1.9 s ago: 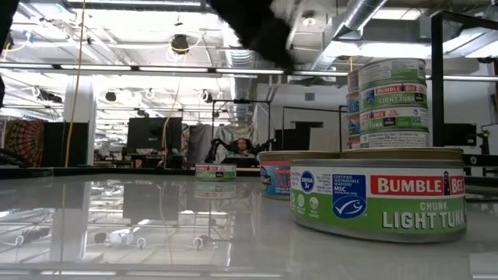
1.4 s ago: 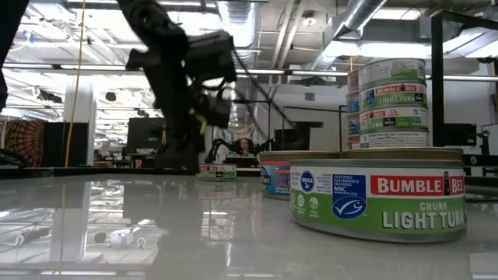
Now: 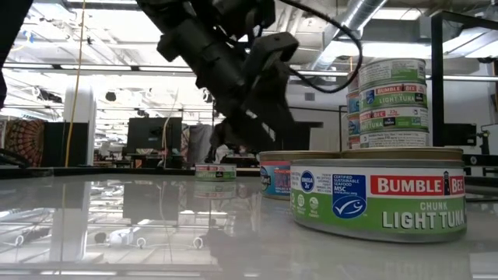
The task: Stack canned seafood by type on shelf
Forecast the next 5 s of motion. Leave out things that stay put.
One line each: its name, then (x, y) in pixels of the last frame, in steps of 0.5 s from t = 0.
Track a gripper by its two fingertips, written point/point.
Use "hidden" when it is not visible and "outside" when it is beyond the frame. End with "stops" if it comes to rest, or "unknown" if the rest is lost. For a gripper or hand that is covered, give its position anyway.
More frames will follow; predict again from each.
blue and pink salmon can: (300, 176) (299, 176) (276, 161) (273, 159) (274, 159) (275, 159) (275, 159) (277, 159) (277, 158) (270, 158) (262, 158)
robot's left gripper: (280, 162)/(295, 148) (277, 165)/(282, 161) (260, 175)/(260, 175) (252, 124)/(252, 124) (279, 79)/(273, 85) (288, 102)/(247, 116) (290, 122)/(248, 132) (304, 124)/(263, 136) (299, 135)/(261, 145) (281, 144)/(251, 150) (273, 145)/(250, 149)

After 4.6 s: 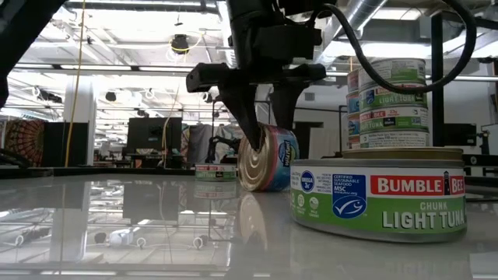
blue and pink salmon can: (268, 158) (261, 158) (287, 97) (314, 37) (338, 36) (362, 36) (369, 44) (373, 51) (375, 52) (374, 53) (372, 56)
robot's left gripper: (280, 145)/(253, 149) (272, 142)/(250, 148) (272, 122)/(256, 129) (305, 43)/(309, 34) (331, 41)/(339, 23) (347, 48)/(356, 28) (353, 51)/(364, 31) (357, 56)/(367, 36) (358, 60)/(370, 40) (356, 62)/(371, 36) (349, 71)/(365, 47)

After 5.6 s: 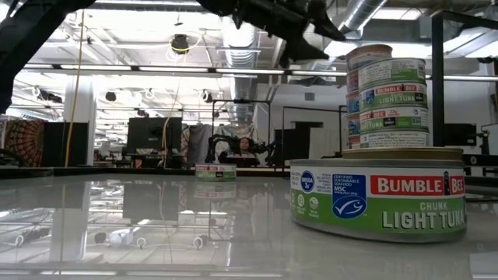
blue and pink salmon can: (402, 181) (402, 181) (402, 181) (402, 181) (376, 173) (321, 157) (317, 159) (315, 159) (313, 159) (283, 167) (259, 172)
robot's left gripper: (334, 58)/(348, 40) (342, 38)/(349, 35) (338, 42)/(340, 42) (356, 107)/(361, 109) (339, 147)/(346, 156) (269, 166)/(267, 181) (291, 110)/(301, 111) (289, 106)/(322, 97) (292, 131)/(330, 120) (257, 143)/(285, 151) (245, 123)/(247, 147)

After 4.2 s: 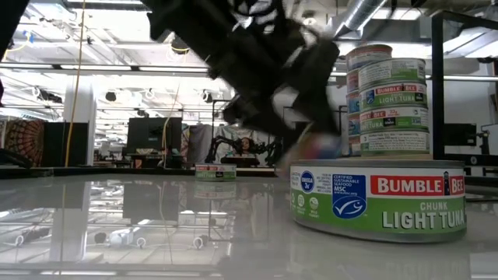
blue and pink salmon can: (312, 159) (263, 173) (257, 172) (230, 172) (226, 172) (225, 172) (220, 169) (215, 163) (211, 159) stops
robot's left gripper: (297, 146)/(336, 139) (238, 123)/(252, 140) (231, 137)/(235, 160) (205, 137)/(209, 159) (207, 154)/(217, 156) (203, 165)/(212, 161) (197, 174)/(197, 174) (190, 144)/(190, 144) (203, 126)/(214, 122) (197, 146)/(219, 147) (196, 139)/(220, 142)

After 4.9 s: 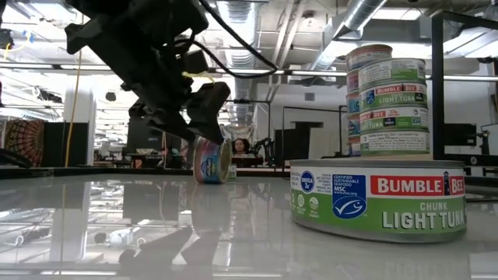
blue and pink salmon can: (212, 159) (210, 159) (203, 159) (196, 159) (190, 159) (186, 159) (182, 159) stops
robot's left gripper: (197, 140)/(221, 142) (196, 133)/(221, 133) (212, 135)/(239, 141) (192, 126)/(218, 131) (181, 121)/(207, 126) (173, 155)/(198, 161) (172, 150)/(195, 157) (194, 87)/(183, 102) (197, 115)/(174, 123) (192, 133)/(165, 140) (195, 142)/(171, 143)
robot's right gripper: outside outside outside outside outside outside outside outside outside/(358, 0) outside outside

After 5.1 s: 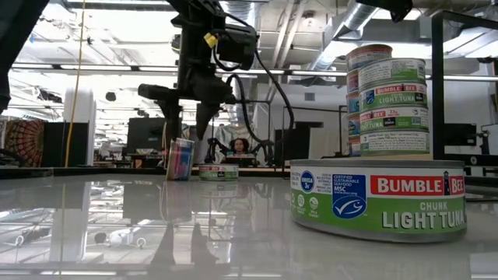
blue and pink salmon can: (181, 159) (181, 159) (179, 159) (178, 159) (187, 148) (229, 101) (291, 41) (329, 6) (332, 0) (333, 0) (339, 1)
robot's left gripper: (194, 140)/(172, 140) (193, 139)/(160, 136) (191, 148)/(157, 145) (189, 155)/(161, 153) (187, 149)/(171, 151) (225, 104)/(222, 95) (295, 47)/(294, 30) (325, 8)/outside outside outside outside

